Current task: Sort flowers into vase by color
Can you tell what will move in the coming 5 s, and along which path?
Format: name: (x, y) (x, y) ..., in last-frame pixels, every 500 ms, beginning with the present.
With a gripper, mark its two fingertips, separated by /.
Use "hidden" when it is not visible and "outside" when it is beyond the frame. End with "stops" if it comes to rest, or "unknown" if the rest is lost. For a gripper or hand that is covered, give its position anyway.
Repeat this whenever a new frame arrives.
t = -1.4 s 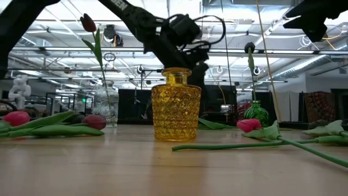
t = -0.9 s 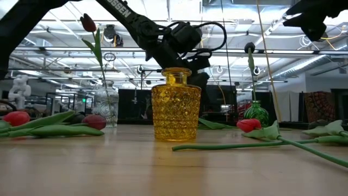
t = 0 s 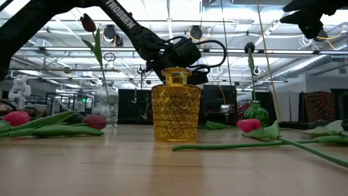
pink tulip: (207, 126) (205, 125) (204, 124) (205, 113) (196, 90) (176, 72) (164, 56) (160, 47) (166, 43) (178, 40) (191, 37)
robot's left gripper: (199, 119)/(204, 122) (200, 123)/(202, 125) (194, 127)/(195, 128) (187, 111)/(187, 111) (179, 83)/(179, 83) (158, 68)/(158, 68) (143, 55)/(143, 55) (141, 42)/(141, 42) (141, 40)/(141, 41) (146, 36)/(146, 38) (144, 11)/(142, 10)
robot's right gripper: (283, 12)/(280, 21) (283, 12)/(280, 21) (283, 12)/(280, 21) (283, 12)/(280, 22) (273, 0)/(270, 11) outside/(248, 7) (229, 11)/(229, 16) (191, 41)/(194, 40) (182, 55)/(185, 53) (182, 54)/(182, 54) (196, 54)/(196, 54)

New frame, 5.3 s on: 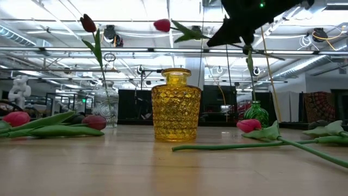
pink tulip: (198, 35) (238, 12) (246, 4) (247, 5) (249, 6) (230, 14) (215, 20) (212, 22) (209, 20) (213, 16) (201, 16)
robot's left gripper: outside outside outside outside outside outside (215, 17)/(216, 17) (213, 21)/(213, 20) (202, 20)/(205, 16) outside outside
robot's right gripper: (208, 44)/(208, 44) outside outside outside outside outside outside outside outside outside outside

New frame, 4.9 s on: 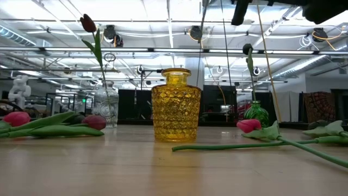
pink tulip: (204, 15) (188, 20) (178, 26) (175, 35) (181, 56) (180, 51) stops
robot's left gripper: outside (130, 0)/outside outside outside outside outside (118, 5)/outside (75, 31)/(72, 18) (35, 80)/(34, 70) (32, 99)/(34, 88) (26, 117)/(27, 109)
robot's right gripper: outside outside (178, 1)/(178, 1) (175, 9)/(176, 12) (172, 14)/(176, 27) (182, 10)/(186, 31) outside outside outside stops

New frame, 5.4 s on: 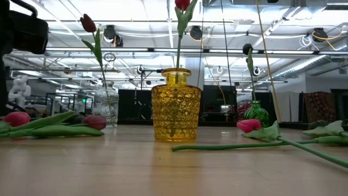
dark red tulip: (57, 126) (57, 126) (57, 126) (57, 127) (57, 127) (57, 128) (58, 128) (73, 91) (63, 42) (75, 26) (107, 29)
black tulip: (48, 122) (48, 122) (48, 122) (50, 122) (51, 122) (51, 122) (51, 122) (36, 120) (37, 123) stops
robot's left gripper: outside outside/(1, 117) (33, 115)/(37, 112) (50, 126)/(55, 126) (81, 90)/(84, 86) (75, 121)/(77, 124) (82, 129)/(84, 131) (102, 90)/(102, 90) (119, 11)/(120, 10) outside outside

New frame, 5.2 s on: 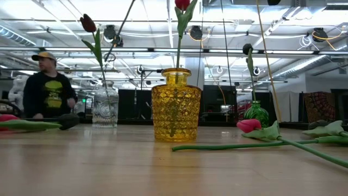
dark red tulip: (121, 29) (134, 30) (130, 39) (126, 48) (122, 57) (118, 56) stops
robot's left gripper: outside (150, 2)/(151, 2) (148, 13)/(149, 13) (140, 33)/(146, 33) (134, 44)/(141, 43) (128, 44)/(134, 43) (120, 32)/(127, 34) (116, 17)/(122, 18) outside (27, 57)/(18, 49) outside

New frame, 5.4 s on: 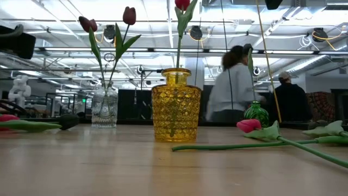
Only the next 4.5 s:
black tulip: (38, 124) (39, 125) (41, 126) (43, 126) (43, 126) (44, 126) (47, 125) (58, 120) (63, 103) hidden
robot's left gripper: outside outside outside outside outside outside (0, 141)/outside (4, 137)/(4, 137) (11, 103)/(11, 103) outside

